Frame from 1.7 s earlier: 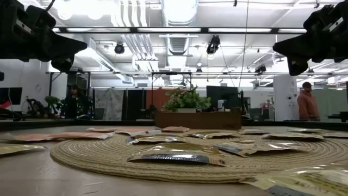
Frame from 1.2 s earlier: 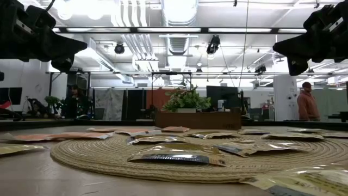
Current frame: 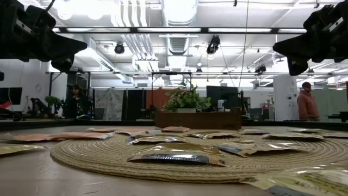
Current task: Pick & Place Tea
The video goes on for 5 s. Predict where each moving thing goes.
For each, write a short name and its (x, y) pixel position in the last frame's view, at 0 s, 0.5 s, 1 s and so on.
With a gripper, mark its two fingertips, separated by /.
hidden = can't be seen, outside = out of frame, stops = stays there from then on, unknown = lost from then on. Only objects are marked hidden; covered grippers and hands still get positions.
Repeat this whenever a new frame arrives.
robot's right gripper: (273, 48)/(273, 49) (273, 48)/(272, 49) (273, 43)/(272, 45) (279, 9)/(278, 11) outside outside outside outside outside outside outside

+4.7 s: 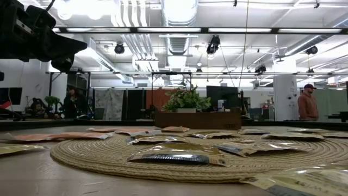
robot's right gripper: outside (216, 12)/(216, 12) (216, 35)/(216, 35) (235, 50)/(235, 50) (257, 64)/(257, 64) (265, 60)/(266, 60) (249, 38)/(250, 39) (246, 40)/(247, 40) (262, 58)/(262, 58) (271, 67)/(270, 67) (262, 56)/(262, 57)

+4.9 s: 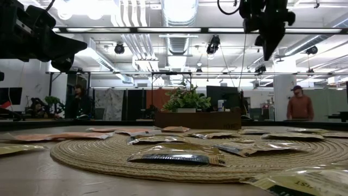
robot's right gripper: (265, 59)/(265, 59) (264, 62)/(264, 63) (272, 66)/(271, 71) (283, 73)/(275, 79) (291, 91)/(284, 97) (293, 106)/(285, 112) (291, 119)/(285, 123) (301, 124)/(293, 127) (303, 127)/(295, 130) stops

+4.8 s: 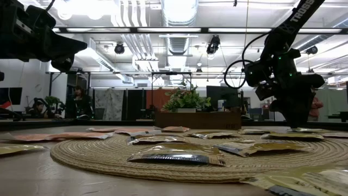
robot's right gripper: (303, 125)/(295, 130) (303, 127)/(299, 130) (301, 128)/(300, 129) (292, 117)/(289, 119) (297, 116)/(289, 121) (301, 120)/(292, 126) (303, 119)/(288, 123) (306, 119)/(286, 124) (309, 127)/(290, 131) (303, 130)/(291, 133) (300, 125)/(294, 126)

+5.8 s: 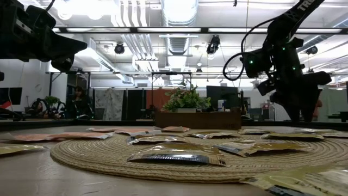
robot's right gripper: (309, 122)/(298, 124) (315, 122)/(302, 127) (313, 125)/(301, 130) (318, 124)/(306, 130) (317, 122)/(308, 128) (313, 124)/(305, 127) (276, 103)/(273, 105) (255, 91)/(253, 93) (248, 83)/(246, 86) (251, 87)/(249, 89) (251, 86)/(249, 89)

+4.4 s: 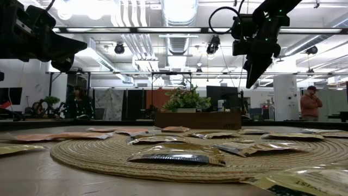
pale yellow tea packet: (322, 131) (322, 131) (322, 131) (322, 131) (322, 131) (322, 131) (322, 131) (326, 131) (331, 131) (329, 130) (320, 128)
robot's right gripper: (250, 86)/(248, 88) (251, 87)/(249, 90) (267, 90)/(265, 94) (292, 101)/(301, 102) (308, 110)/(322, 108) (305, 120)/(321, 120) (312, 127)/(329, 126) (304, 130)/(321, 129) (314, 136)/(333, 135) (315, 138)/(320, 137) (290, 121)/(290, 121)

